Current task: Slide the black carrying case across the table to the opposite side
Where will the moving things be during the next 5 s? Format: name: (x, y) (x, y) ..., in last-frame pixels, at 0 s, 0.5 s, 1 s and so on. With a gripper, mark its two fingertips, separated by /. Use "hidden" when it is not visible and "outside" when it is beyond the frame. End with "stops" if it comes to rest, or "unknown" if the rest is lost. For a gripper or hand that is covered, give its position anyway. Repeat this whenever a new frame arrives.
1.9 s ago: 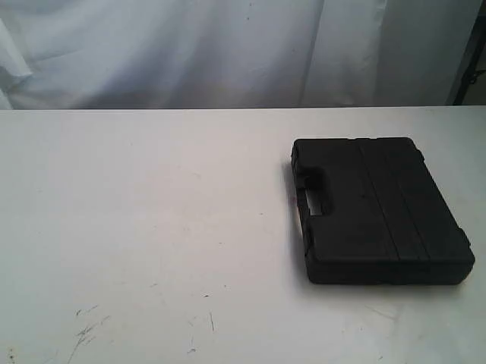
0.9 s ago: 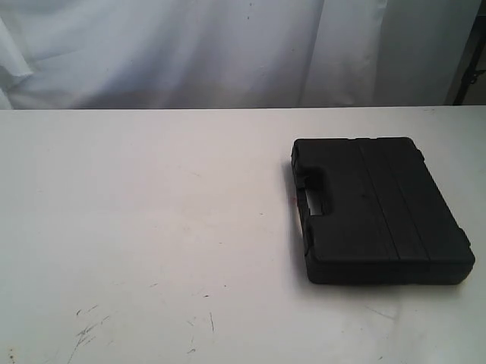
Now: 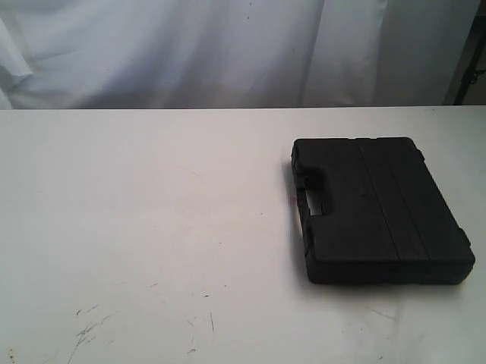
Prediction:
black carrying case: (377, 210) (377, 210) (377, 210) (377, 210) (377, 210) (377, 210) (377, 210) (377, 210) (373, 212) (328, 220) (291, 225)
robot's right gripper: outside (476, 134)/(476, 134) (368, 151)/(368, 151) (313, 167)/(313, 167) (301, 173)/(310, 173) (287, 193)/(312, 194) (288, 194)/(312, 194) (287, 204)/(310, 204) (290, 210)/(301, 210) (242, 219)/(252, 219) (209, 221)/(219, 222)

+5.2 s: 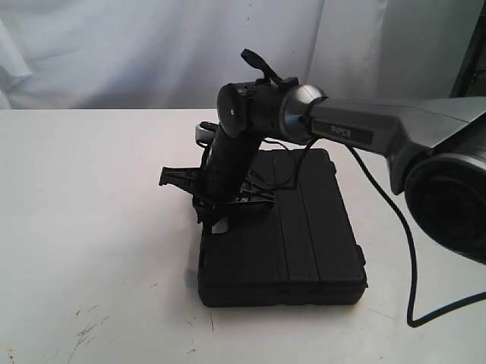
black carrying case: (278, 227) (257, 227) (245, 228) (240, 228) (236, 227) stops
robot's right gripper: (200, 218)/(210, 220) (180, 215)/(190, 218) (168, 215)/(178, 218) (165, 212)/(175, 215) (151, 195)/(172, 202) (184, 160)/(196, 163) (259, 118)/(259, 118) (325, 74)/(325, 74) (392, 38)/(392, 38) (448, 54)/(448, 54) outside

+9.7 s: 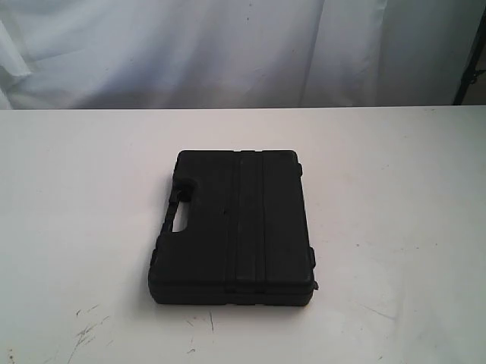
black carrying case: (235, 227) (235, 227) (235, 227) (235, 227) (235, 227) (235, 227) (235, 227) (216, 228) (179, 230) (136, 230) (108, 230)
robot's left gripper: outside outside outside (83, 138)/(83, 138) (138, 170)/(148, 170) (149, 202)/(176, 200) (161, 219)/(187, 218) (168, 222)/(177, 222) (121, 225)/(130, 225) (72, 226)/(82, 226) (48, 225)/(57, 225)

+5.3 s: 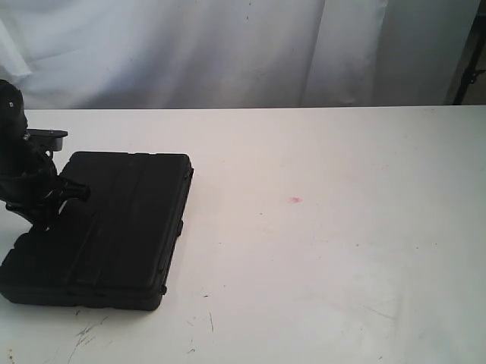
robot's left gripper: (45, 225)/(55, 225) (45, 225)/(55, 225) (48, 227)/(58, 227) (44, 227)/(65, 227) (30, 178)/(56, 177) outside outside outside outside outside outside

